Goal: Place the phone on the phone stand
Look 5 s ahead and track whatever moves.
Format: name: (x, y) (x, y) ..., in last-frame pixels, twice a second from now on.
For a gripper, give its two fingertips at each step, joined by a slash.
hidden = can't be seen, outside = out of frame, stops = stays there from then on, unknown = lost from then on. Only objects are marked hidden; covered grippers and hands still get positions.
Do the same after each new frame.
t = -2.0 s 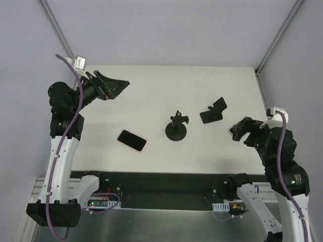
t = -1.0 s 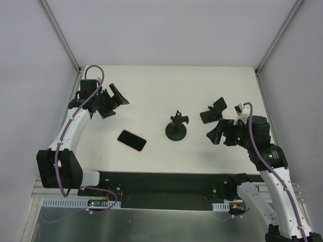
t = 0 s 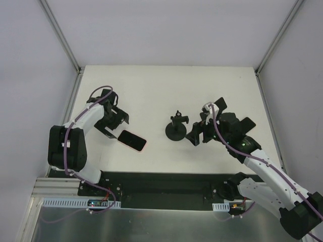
black phone in pink case: (132, 141) (132, 140) (133, 140) (133, 137) (133, 132) (142, 122) (145, 121) (150, 123) (171, 128) (187, 133) (187, 131)
robot's left gripper: (116, 137)/(128, 124) (119, 142)/(129, 128) (124, 145)/(132, 132) (126, 142)/(130, 134) (124, 131)/(132, 122) (136, 114)/(143, 108) (139, 116)/(146, 110) (142, 113)/(149, 108) (172, 118)/(172, 125) (188, 119)/(187, 122) (190, 123)/(189, 124)
robot's right gripper: (186, 136)/(198, 128) (189, 139)/(201, 131) (189, 142)/(202, 135) (190, 144)/(203, 137) (190, 144)/(203, 138) (166, 139)/(178, 131) (145, 129)/(154, 124) (152, 129)/(153, 128) (181, 135)/(181, 134) (185, 143)/(185, 142) (185, 142)/(186, 141)

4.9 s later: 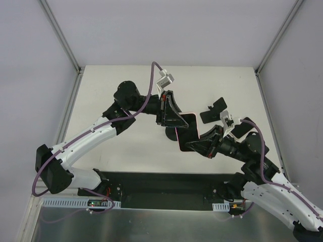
black phone in pink case: (188, 132) (184, 125) (163, 120) (154, 119) (159, 123) (169, 131) (179, 133) (183, 130) (182, 128) (176, 128) (175, 121)
black round-base clamp phone stand: (176, 127) (176, 127) (176, 127) (176, 127) (175, 127) (174, 127) (171, 131) (171, 135) (169, 136) (169, 130) (173, 129)
robot's left gripper: (190, 122)/(189, 124) (186, 114)/(187, 115) (155, 108)/(156, 108) (155, 110)/(157, 111) (157, 111)/(159, 112) (166, 118)/(167, 119) (187, 130)/(187, 132) (192, 124)/(191, 125) (185, 122)/(185, 124) (174, 119)/(175, 121) (173, 116)/(175, 118)
robot's right gripper: (185, 142)/(186, 141) (188, 135)/(201, 126) (193, 131)/(205, 126) (186, 124)/(192, 121) (183, 122)/(188, 120) (185, 119)/(185, 119) (182, 123)/(182, 123) (181, 127)/(182, 126) (181, 125)/(181, 124) (181, 125)/(181, 124) (186, 125)/(187, 124)

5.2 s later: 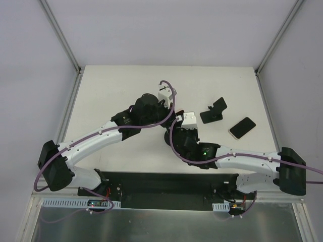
black phone in pink case: (175, 118) (177, 115) (175, 117) (172, 121) (172, 123) (170, 124) (170, 123) (171, 123) (171, 126) stops
black round-base clamp phone stand: (174, 130) (174, 123) (172, 123) (171, 128) (171, 131) (171, 133) stops
robot's left gripper: (174, 116)/(176, 117) (172, 113)/(174, 114) (173, 114)/(174, 115) (171, 117)/(171, 118) (171, 120)/(171, 121) (172, 111)/(175, 117) (159, 118)/(166, 128) (169, 123)/(170, 126) (166, 126)/(168, 128) (153, 120)/(165, 128) (158, 128)/(174, 133)
robot's right gripper: (187, 124)/(187, 124) (183, 132)/(199, 124) (189, 131)/(202, 124) (179, 120)/(187, 110) (174, 123)/(177, 114) (173, 121)/(174, 118) (175, 121)/(176, 119) (176, 120)/(177, 118) (174, 124)/(176, 121) (174, 129)/(180, 122) (183, 135)/(192, 127)

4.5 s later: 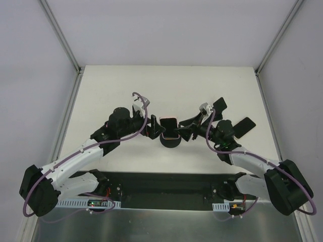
black phone in pink case: (170, 128) (170, 128) (171, 128) (172, 128) (173, 127) (173, 127) (169, 120) (150, 78) (143, 67) stops
black round-base clamp phone stand: (171, 134) (171, 134) (171, 134) (172, 134) (172, 133) (172, 134) (168, 129) (150, 89) (144, 79) (146, 78) (146, 77)
robot's left gripper: (153, 120)/(165, 128) (158, 128)/(173, 133) (160, 124)/(179, 125) (162, 120)/(183, 122) (164, 121)/(180, 122) (166, 119)/(182, 123) (165, 109)/(179, 114) (145, 63)/(159, 66) (137, 58)/(150, 60) (138, 58)/(150, 59) (136, 53)/(153, 54)
robot's right gripper: (174, 128)/(180, 122) (183, 135)/(192, 127) (188, 140)/(198, 133) (188, 141)/(198, 135) (188, 141)/(198, 134) (190, 142)/(200, 135) (192, 141)/(202, 135) (195, 142)/(206, 136) (196, 140)/(209, 134) stops

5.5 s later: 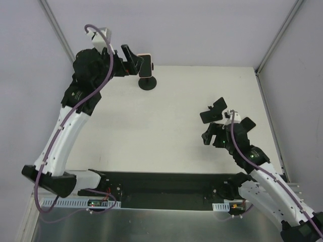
black folding phone stand: (213, 111) (213, 111) (213, 111) (193, 119) (180, 131) (180, 133) (179, 134) (177, 134) (179, 123) (184, 97) (181, 86)
robot's left gripper: (124, 58)/(143, 58) (159, 108)/(170, 112) (157, 114)/(167, 122) (160, 118)/(170, 127) (156, 117)/(168, 126) (150, 114)/(164, 121) (139, 110)/(155, 115) (137, 108)/(153, 114) (133, 108)/(151, 112) (123, 106)/(143, 109) (123, 106)/(143, 108)
robot's right gripper: (203, 135)/(218, 136) (212, 115)/(224, 123) (209, 111)/(214, 115) (189, 120)/(192, 120) (176, 135)/(181, 133) (175, 134)/(191, 135) (178, 128)/(196, 132) (171, 124)/(188, 126) (176, 124)/(186, 126) (175, 95)/(175, 95) (181, 87)/(191, 99)

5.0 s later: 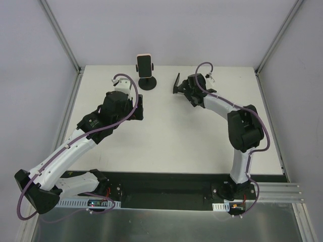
black folding phone stand: (181, 86) (181, 86) (181, 87) (180, 97) (168, 122) (170, 128) (169, 131) (169, 131) (169, 128) (170, 133) (171, 141)
robot's left gripper: (123, 106)/(143, 108) (124, 106)/(143, 108) (124, 106)/(143, 108) (124, 106)/(143, 108) (127, 106)/(146, 109) (126, 105)/(145, 108) (128, 106)/(146, 108) (130, 106)/(147, 109) (130, 107)/(148, 109) (142, 109)/(157, 114) (159, 125)/(163, 127)
robot's right gripper: (180, 88)/(190, 99) (180, 88)/(183, 99) (181, 89)/(181, 94) (188, 96)/(189, 97) (172, 112)/(173, 111) (173, 125)/(183, 118) (177, 128)/(191, 128) (170, 133)/(181, 134) (171, 125)/(172, 126) (170, 127)/(170, 127) (170, 138)/(171, 138)

